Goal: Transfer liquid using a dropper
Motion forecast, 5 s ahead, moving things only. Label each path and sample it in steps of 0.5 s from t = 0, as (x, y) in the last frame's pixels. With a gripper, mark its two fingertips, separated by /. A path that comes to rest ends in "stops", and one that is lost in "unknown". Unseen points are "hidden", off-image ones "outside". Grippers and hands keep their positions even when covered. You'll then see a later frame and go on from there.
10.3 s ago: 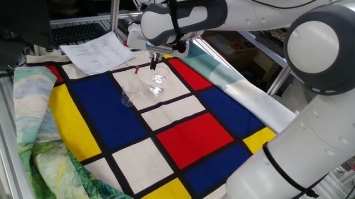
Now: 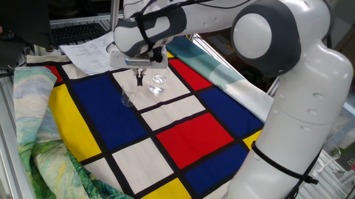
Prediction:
gripper: (141, 83)/(141, 83) (140, 86)/(140, 86) (138, 86)/(138, 86) (140, 79)/(140, 79) (147, 66)/(147, 66) (153, 61)/(153, 61) (145, 64)/(145, 64) (141, 65)/(141, 65) stops

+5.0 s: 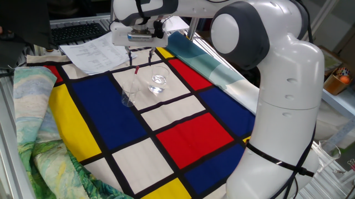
gripper: (140, 65)/(140, 65) (140, 65)/(140, 65) (149, 66)/(128, 65) (147, 68)/(127, 65) (148, 69)/(127, 66) (148, 72)/(128, 68) (147, 75)/(127, 70) stops

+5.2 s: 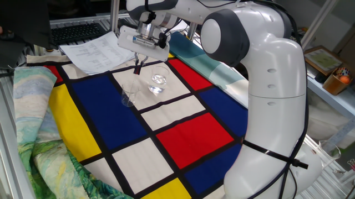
glass dropper with red bulb: (134, 82) (134, 82) (137, 77) (143, 68) (148, 59) (152, 53) (154, 51) (156, 51) (158, 53) (159, 55) (159, 58)
gripper: (147, 76)/(127, 71) (147, 77)/(127, 71) (139, 72)/(138, 72) (144, 62)/(143, 62) (150, 52)/(149, 52) (155, 44)/(154, 44) (157, 41)/(156, 41) (159, 41)/(158, 41) (160, 42)/(159, 42) (161, 47)/(160, 46) (160, 51)/(159, 51)

